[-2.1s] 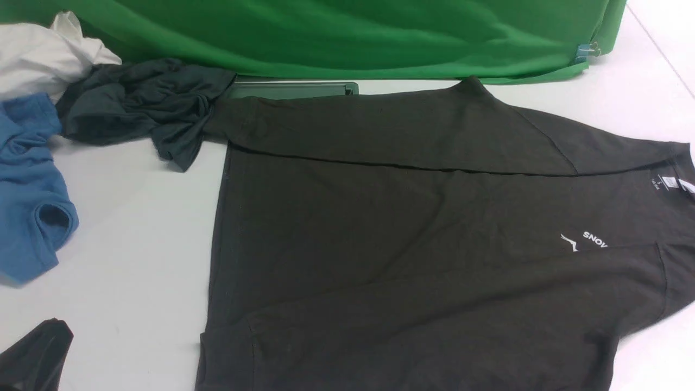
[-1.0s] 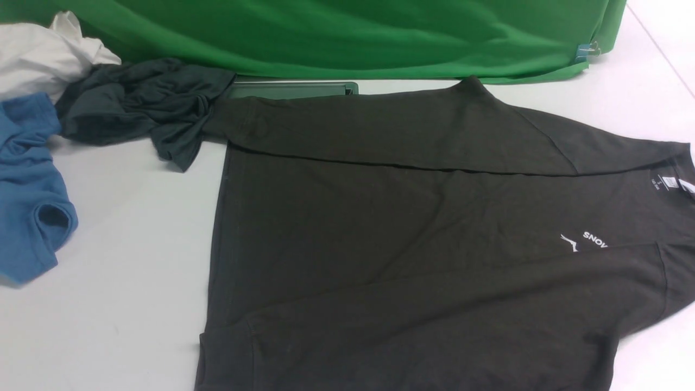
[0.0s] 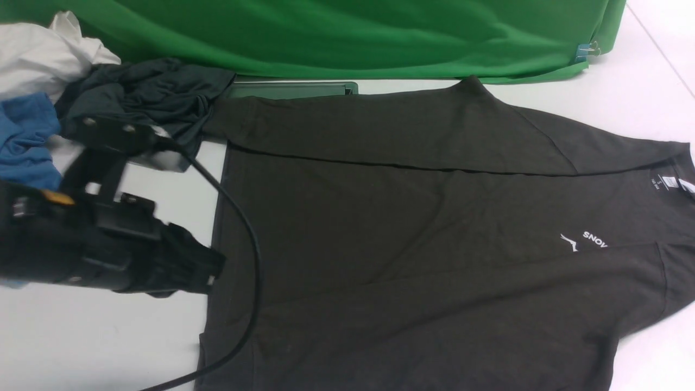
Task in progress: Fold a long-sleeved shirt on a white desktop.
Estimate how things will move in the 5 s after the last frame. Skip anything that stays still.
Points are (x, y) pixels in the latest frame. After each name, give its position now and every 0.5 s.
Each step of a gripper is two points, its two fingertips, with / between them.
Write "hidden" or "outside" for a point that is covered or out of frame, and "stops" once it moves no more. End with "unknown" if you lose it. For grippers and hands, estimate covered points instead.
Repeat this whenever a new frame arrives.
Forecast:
robot's left gripper: (213, 262)/(214, 263) (231, 299)/(232, 300) (231, 333)/(235, 339) (227, 328)/(246, 355) (237, 332)/(241, 338) (237, 328)/(244, 337) (241, 283)/(258, 309) (240, 321)/(251, 339) (215, 341)/(227, 361) (212, 343)/(224, 362) (212, 348)/(225, 365)

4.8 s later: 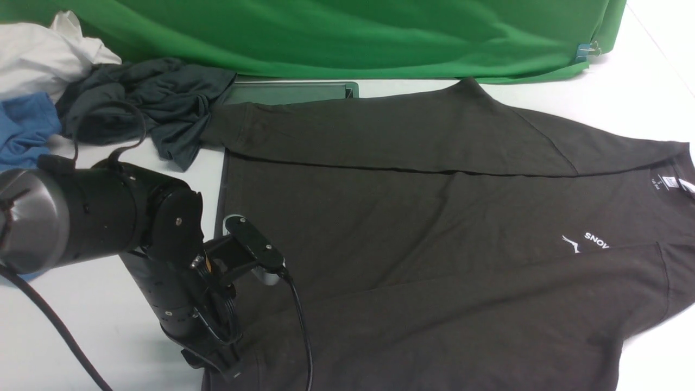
robot's left gripper: (212, 346)/(225, 365) (217, 353)/(222, 358) (225, 331)/(227, 333) (231, 267)/(233, 269) (213, 284)/(215, 286) (205, 272)/(207, 274) (208, 267)/(211, 269) (209, 266)/(211, 268) (209, 266)/(211, 268) (216, 233)/(219, 235) (212, 220)/(214, 222)
robot's right gripper: outside outside outside (653, 258)/(675, 241) (554, 270)/(574, 242) (500, 272)/(511, 235) (481, 275)/(487, 239) (478, 274)/(481, 258) (486, 259)/(486, 258) (500, 227)/(500, 226) (497, 204)/(497, 203)

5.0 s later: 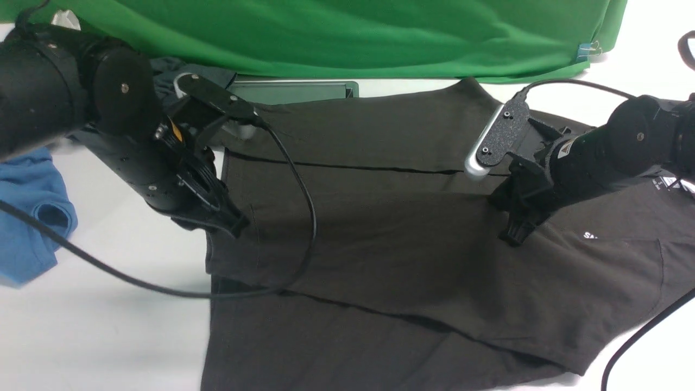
robot's left gripper: (212, 220)/(214, 222) (220, 195)/(223, 197) (201, 188)/(226, 202) (255, 194)/(256, 195) (228, 132)/(237, 149) (226, 133)/(221, 162) (223, 141)/(222, 146) (221, 127)/(221, 129) (235, 111)/(235, 114) (226, 76)/(227, 79) (227, 76)/(228, 79)
robot's right gripper: (497, 204)/(497, 203) (488, 204)/(499, 189) (527, 195)/(559, 172) (577, 229)/(602, 212) (562, 193)/(586, 165) (627, 161)/(656, 126) (628, 166)/(657, 132) (628, 166)/(657, 132) (535, 181)/(564, 141) (460, 181)/(478, 141) (409, 179)/(428, 137)

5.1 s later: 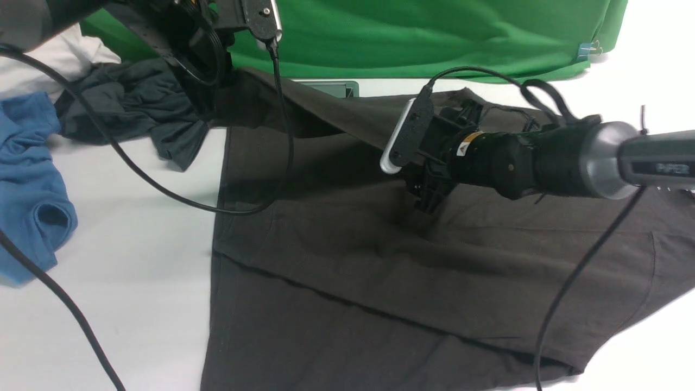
robot's left gripper: (227, 76)/(228, 79) (228, 76)/(229, 79) (216, 83)/(217, 87) (208, 176)/(209, 179) (221, 244)/(222, 247) (221, 256)/(228, 299) outside outside (231, 390)/outside (232, 383)/outside outside
robot's right gripper: (405, 178)/(424, 137) (412, 161)/(423, 140) (434, 152)/(434, 151) (449, 194)/(449, 192) (457, 218)/(458, 215) (468, 215)/(477, 185) (548, 222)/(556, 213) (586, 232)/(596, 219) (585, 231)/(596, 215) stops

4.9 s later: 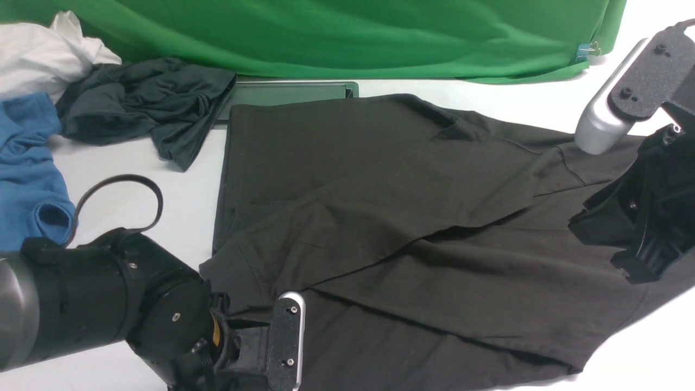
black long-sleeved shirt: (431, 245) (420, 257) (406, 275) (405, 277) (399, 279) (393, 258) (375, 240) (364, 223) (362, 215) (359, 206) (359, 206)
robot's left gripper: outside outside outside outside outside (132, 345)/(136, 351) (121, 277)/(126, 279) (126, 202)/(131, 204) (142, 160)/(146, 162) (142, 152)/(155, 157) (160, 144)/(168, 147)
robot's right gripper: (581, 229)/(594, 212) (581, 235)/(596, 217) (588, 390)/(593, 330) (622, 384)/(611, 325) (598, 353)/(595, 345) (590, 283)/(589, 279) (517, 190)/(518, 187) (510, 152)/(511, 149) (478, 146)/(480, 143) (475, 156)/(494, 132) (463, 156)/(466, 154)

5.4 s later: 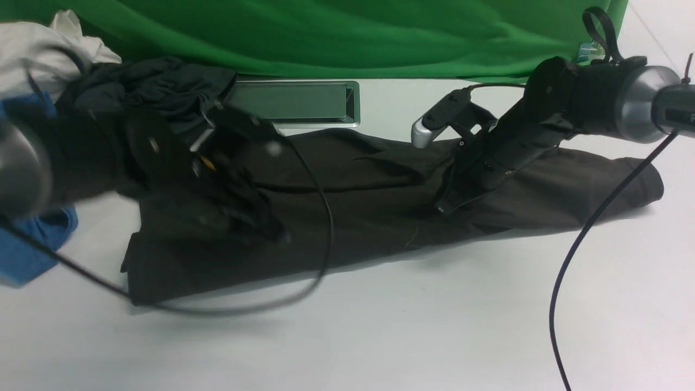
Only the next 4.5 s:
black long-sleeved shirt: (359, 206) (359, 206) (359, 203) (359, 203) (359, 203) (359, 203) (359, 203) (364, 205) (494, 206) (499, 198)
robot's left gripper: (269, 224)/(270, 225) (265, 249)/(267, 250) (265, 264)/(266, 265) (315, 164)/(316, 164) (349, 147)/(349, 148) (333, 92)/(334, 93) (357, 46)/(358, 46) (243, 77)/(244, 78) (158, 169)/(160, 171) (156, 169)/(158, 171)
robot's right gripper: (440, 203)/(441, 202) (421, 184)/(422, 184) (439, 79)/(440, 79) (460, 145)/(461, 144) (570, 124)/(573, 123) (620, 150)/(668, 149) (598, 186)/(645, 186) (609, 197)/(619, 197) outside (619, 48)/(624, 49)

